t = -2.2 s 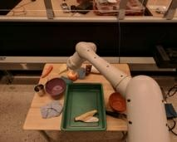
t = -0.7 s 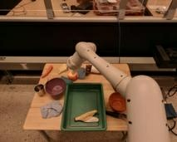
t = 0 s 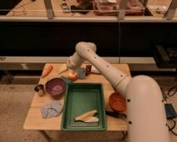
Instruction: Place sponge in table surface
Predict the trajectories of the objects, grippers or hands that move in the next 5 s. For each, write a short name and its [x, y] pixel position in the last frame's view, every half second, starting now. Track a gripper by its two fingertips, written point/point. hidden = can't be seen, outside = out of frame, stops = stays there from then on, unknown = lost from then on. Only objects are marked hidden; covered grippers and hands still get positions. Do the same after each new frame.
robot's right gripper: [72, 73]/[60, 73] [73, 69]/[60, 69] [72, 60]/[58, 60] [70, 57]/[55, 59] [69, 59]/[55, 62] [66, 66]/[53, 70] [65, 70]/[52, 73] [64, 72]/[51, 75] [66, 74]/[53, 77] [67, 76]/[55, 79] [70, 75]/[57, 75]

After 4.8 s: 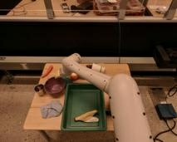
dark green sponge: [67, 80] [67, 80] [67, 80] [67, 80] [66, 81] [66, 81] [66, 82] [66, 83] [67, 83] [66, 83] [67, 74]
purple bowl: [55, 87] [55, 87] [55, 87] [55, 87] [55, 89] [55, 90] [55, 92] [54, 92] [54, 92] [53, 94] [53, 94]
red-yellow apple: [74, 76] [75, 75] [77, 75] [78, 76] [77, 76] [77, 76] stops
robot's right gripper: [69, 76]/[56, 77] [70, 73]/[57, 73] [73, 75]/[60, 74] [72, 75]/[59, 75] [71, 76]/[58, 77] [70, 77]/[57, 79] [71, 77]/[59, 80] [71, 76]/[59, 81] [70, 79]/[60, 83] [66, 80]/[63, 82] [66, 76]/[63, 77]

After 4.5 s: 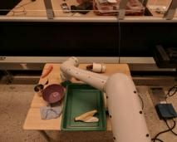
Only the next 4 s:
dark green sponge: [66, 83] [67, 74] [67, 65] [66, 59] [65, 62] [63, 71] [63, 75] [63, 78] [63, 80]
robot's right gripper: [66, 80]/[63, 82] [66, 76]/[63, 77] [68, 65]/[64, 66] [67, 56]/[64, 57] [66, 60]/[63, 60] [63, 70]/[59, 71] [63, 76]/[56, 79] [68, 76]/[53, 80] [69, 76]/[54, 80]

